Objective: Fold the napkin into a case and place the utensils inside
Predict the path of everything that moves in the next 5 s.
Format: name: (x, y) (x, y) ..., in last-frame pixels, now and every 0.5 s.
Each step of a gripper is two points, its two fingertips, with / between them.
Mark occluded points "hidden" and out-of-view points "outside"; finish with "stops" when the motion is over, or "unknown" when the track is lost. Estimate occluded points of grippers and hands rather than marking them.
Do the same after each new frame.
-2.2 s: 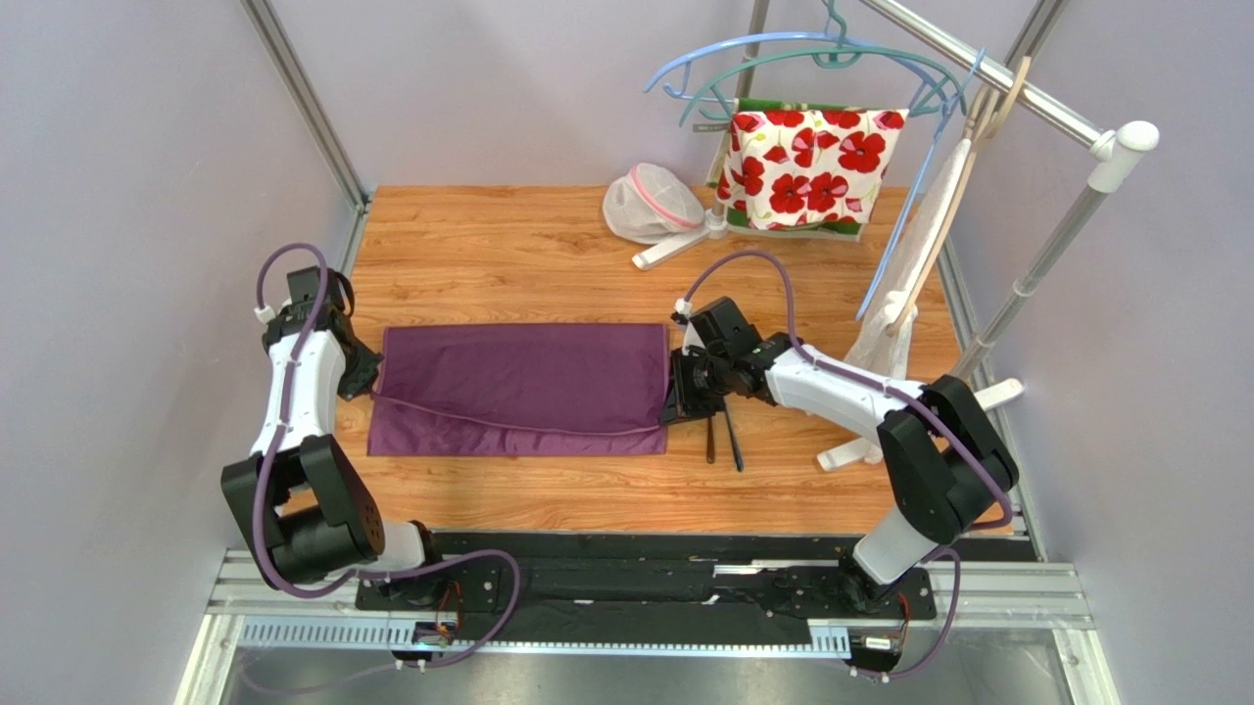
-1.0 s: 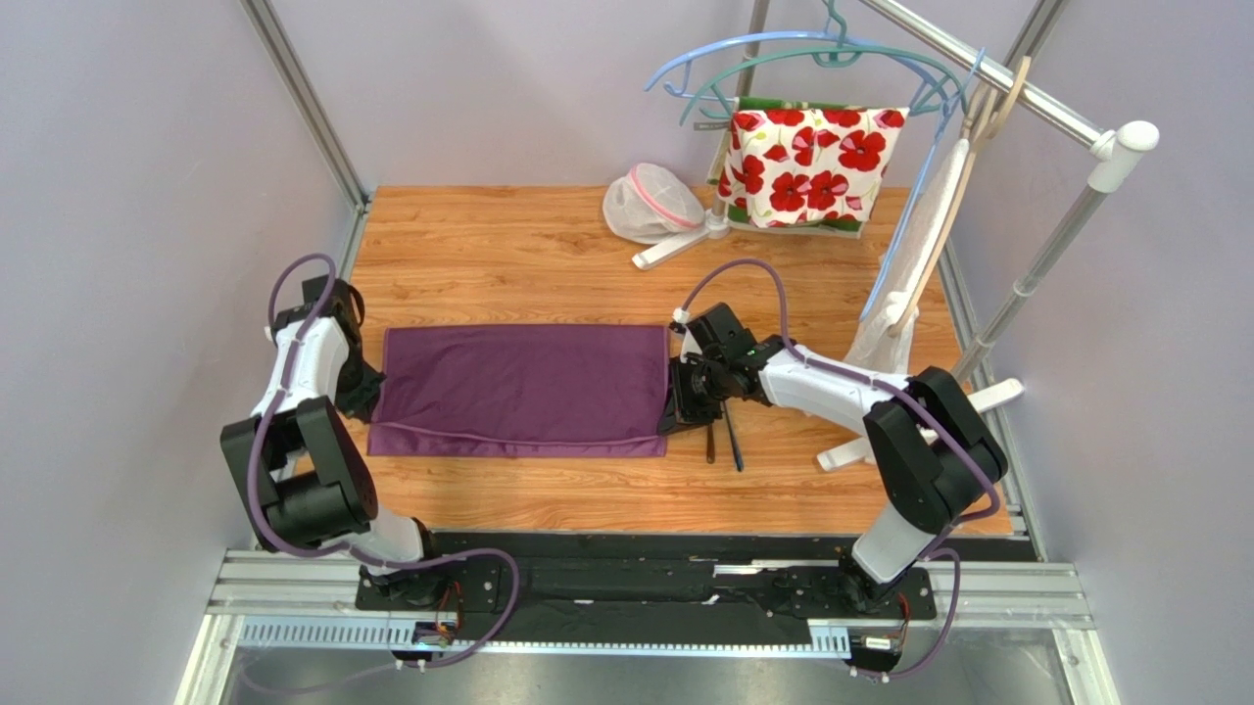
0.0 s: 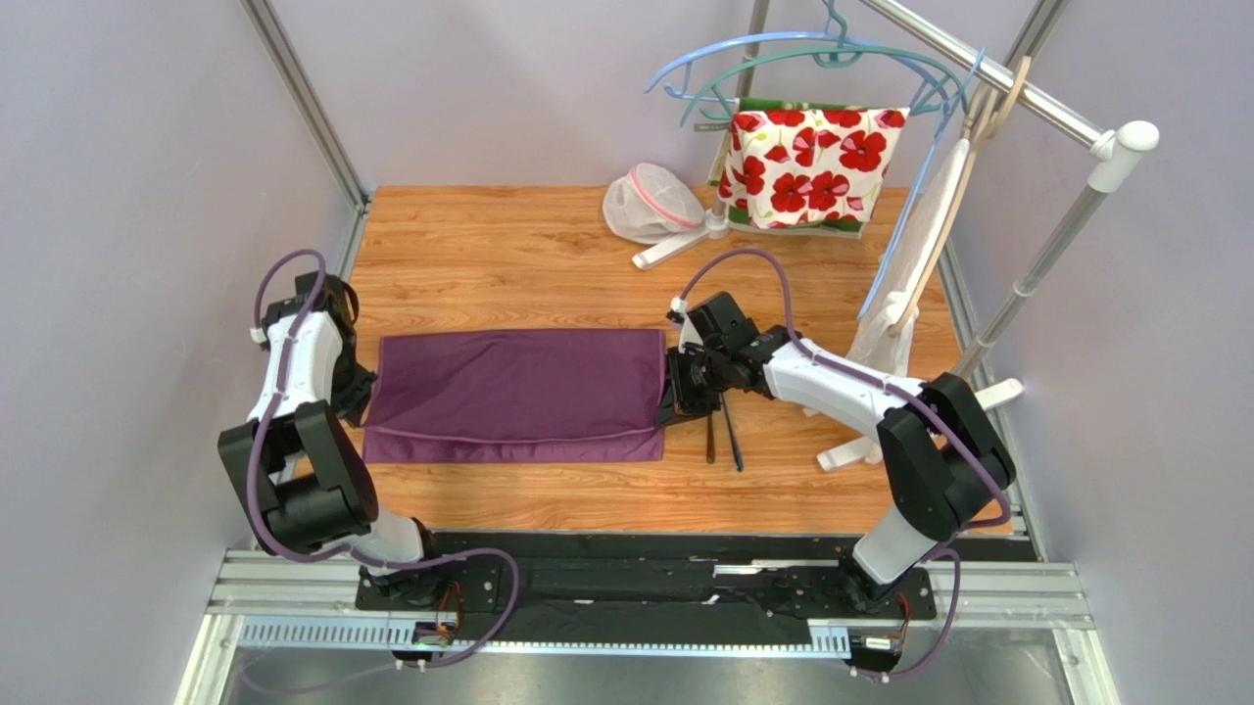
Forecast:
purple napkin: (517, 396) (517, 403) (515, 405) (519, 396) (536, 360) (531, 361) (529, 365) (526, 367) (520, 356) (517, 351) (515, 361)
robot's left gripper: (353, 424)/(353, 424) (356, 447)/(356, 447) (355, 458)/(355, 458) (363, 455)/(363, 455) (386, 406)/(386, 406) (370, 389)/(370, 389) (368, 405)/(368, 405) (373, 412)/(373, 412) (345, 268)/(345, 268) (361, 237)/(361, 237) (359, 319)/(359, 319)
robot's right gripper: (656, 423)/(656, 423) (654, 443)/(654, 443) (651, 452)/(651, 452) (657, 449)/(657, 449) (682, 392)/(682, 392) (669, 371)/(669, 371) (664, 400)/(664, 400) (669, 399)/(669, 399) (649, 256)/(649, 256) (650, 240)/(650, 240) (650, 330)/(650, 330)

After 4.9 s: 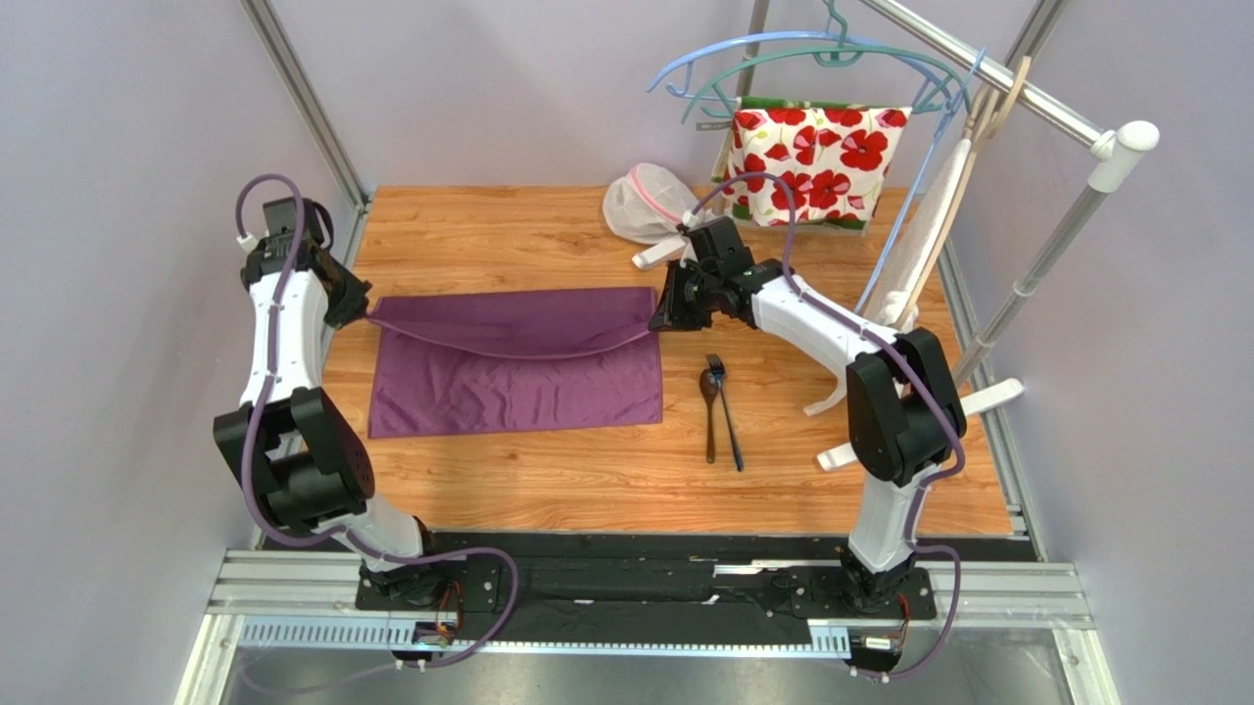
purple napkin: (515, 360) (515, 368) (515, 372) (514, 378) (513, 383) (513, 387) (511, 394) (511, 398) (522, 382) (534, 360) (537, 351)
robot's left gripper: (360, 314)/(360, 314) (360, 377)/(360, 377) (366, 404)/(366, 404) (354, 406)/(354, 406) (358, 433)/(358, 433) (353, 426)/(353, 426) (349, 441)/(349, 441) (364, 472)/(364, 472) (368, 460)/(368, 460) (396, 403)/(396, 403) (376, 372)/(376, 372)
robot's right gripper: (652, 327)/(652, 327) (651, 366)/(651, 366) (656, 382)/(656, 382) (647, 383)/(647, 383) (653, 405)/(653, 405) (656, 410)/(656, 410) (654, 407)/(654, 407) (654, 431)/(654, 431) (657, 435)/(657, 435) (676, 377)/(676, 377) (668, 358)/(668, 358)

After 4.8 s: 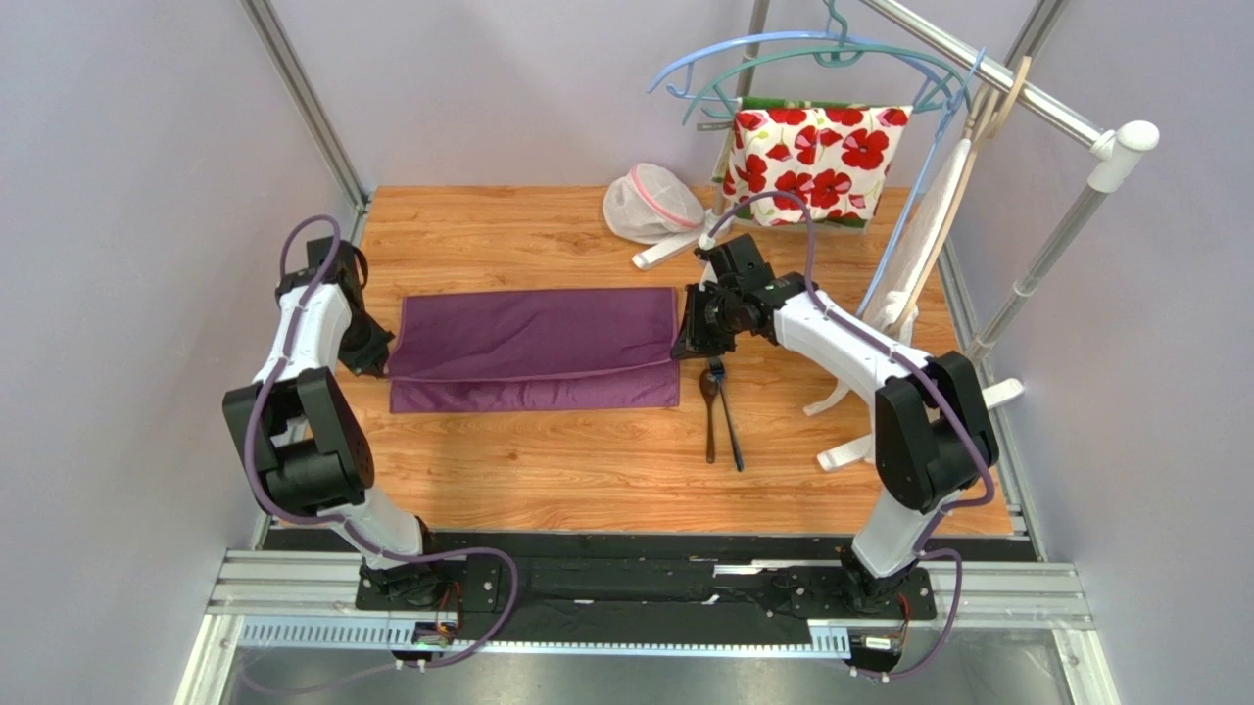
robot's left gripper: (377, 375)/(377, 375) (382, 392)/(382, 392) (384, 392)/(384, 392) (371, 325)/(371, 325) (384, 379)/(384, 379) (382, 389)/(382, 389) (381, 391)/(381, 391) (381, 397)/(381, 397) (382, 402)/(382, 402) (367, 372)/(367, 372) (370, 406)/(370, 406)
robot's right gripper: (674, 356)/(674, 356) (666, 397)/(666, 397) (672, 387)/(672, 387) (659, 265)/(659, 265) (679, 386)/(679, 386) (671, 396)/(671, 396) (669, 413)/(669, 413) stops

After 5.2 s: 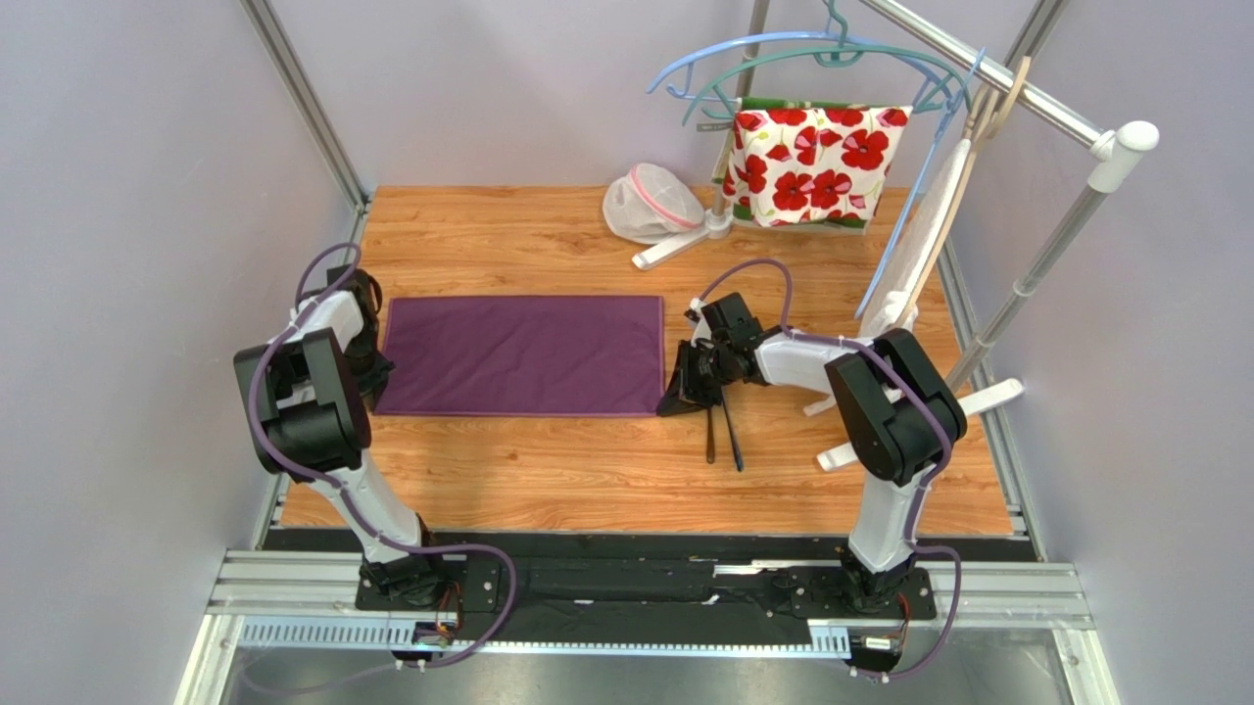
purple napkin: (521, 356) (520, 356) (521, 356) (522, 356) (535, 351) (535, 351) (535, 351) (535, 351) (534, 351) (548, 349) (574, 345)
robot's left gripper: (368, 408)/(368, 408) (368, 361)/(376, 353) (469, 317)/(472, 315) (457, 301)/(457, 301) (411, 288)/(412, 287) (461, 273)/(469, 265) (503, 343)/(512, 338) (497, 369)/(507, 364) (494, 367)/(504, 362) (509, 360)/(520, 354) (521, 341)/(530, 335)
robot's right gripper: (659, 412)/(659, 412) (653, 407)/(670, 411) (622, 323)/(637, 324) (623, 307)/(623, 307) (644, 287)/(648, 287) (644, 308)/(680, 309) (654, 327)/(686, 326) (665, 341)/(686, 340) (665, 339)/(665, 339) (681, 343)/(681, 343) (697, 310)/(697, 310)

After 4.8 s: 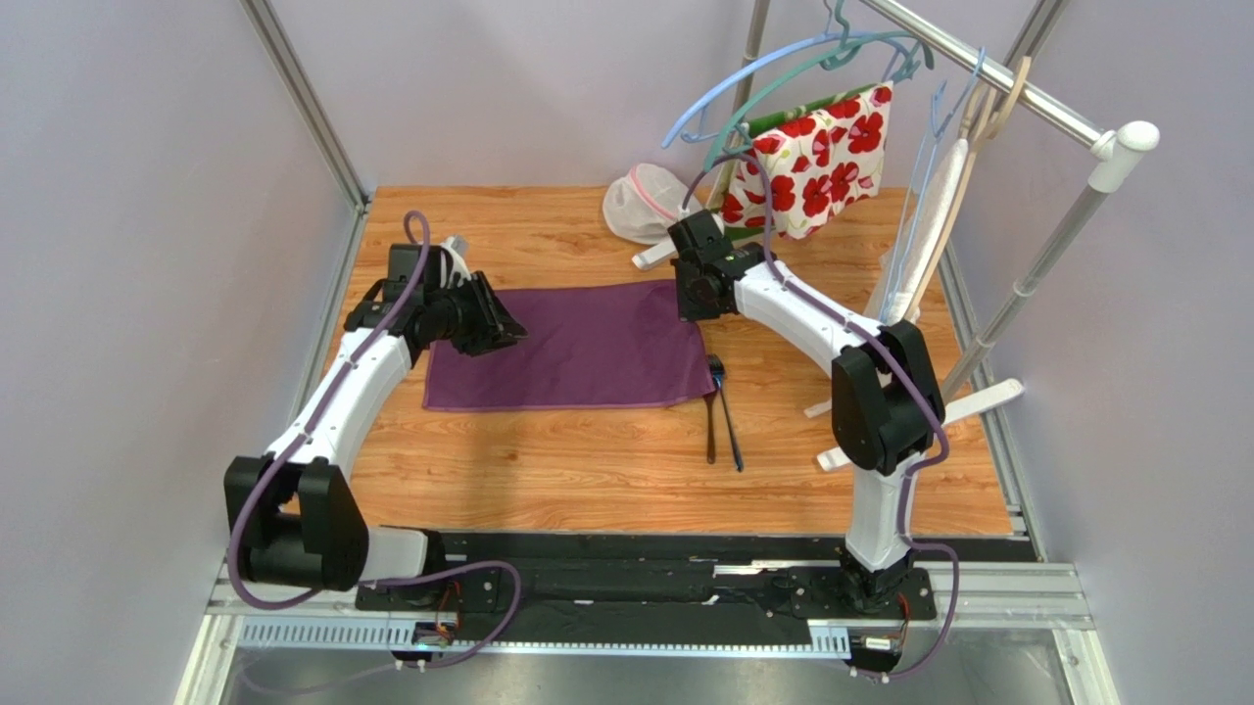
purple napkin: (568, 347) (591, 342) (614, 341) (577, 343) (567, 343) (550, 341) (549, 341) (547, 341) (543, 347) (541, 371) (541, 376)
robot's left gripper: (517, 339)/(526, 333) (533, 332)/(541, 326) (530, 325)/(537, 320) (483, 331)/(490, 325) (486, 348)/(493, 342) (480, 358)/(486, 353) (476, 331)/(479, 329) (489, 295)/(489, 295) (500, 337)/(500, 337) (508, 420)/(508, 420) (513, 383)/(516, 381)
robot's right gripper: (692, 316)/(692, 316) (714, 303)/(714, 303) (699, 290)/(699, 290) (578, 296)/(578, 296) (548, 313)/(548, 313) (529, 328)/(529, 328) (547, 334)/(572, 334) (617, 394)/(627, 393) (606, 400)/(607, 400) (629, 330)/(634, 329) (586, 352)/(600, 347)

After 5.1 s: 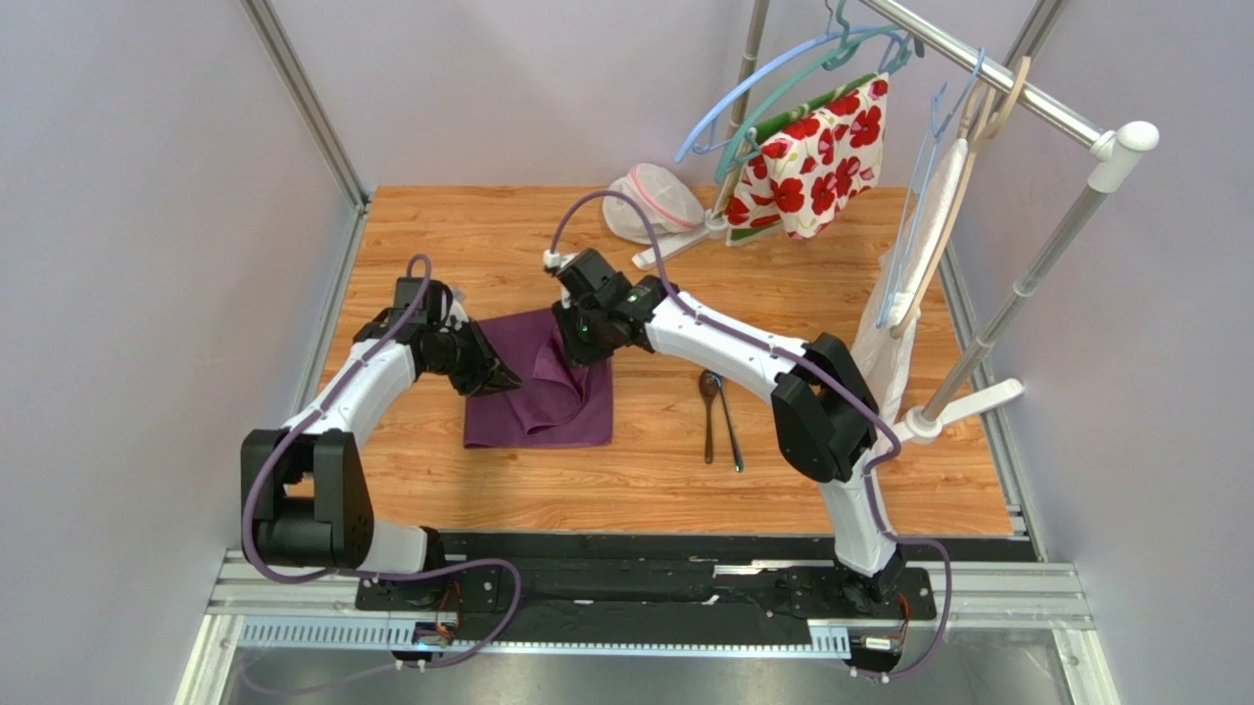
robot's left gripper: (519, 384)/(521, 383) (529, 382)/(529, 382) (523, 390)/(523, 390) (525, 400)/(533, 392) (527, 424)/(537, 411) stops
robot's right gripper: (573, 362)/(575, 361) (559, 406)/(559, 406) (610, 350)/(610, 350) (597, 338)/(622, 335) (593, 349)/(626, 348) (602, 343)/(622, 344) (609, 343)/(618, 344) (612, 345)/(618, 345) (610, 346)/(625, 347) (612, 348)/(624, 348) (621, 350)/(625, 350)

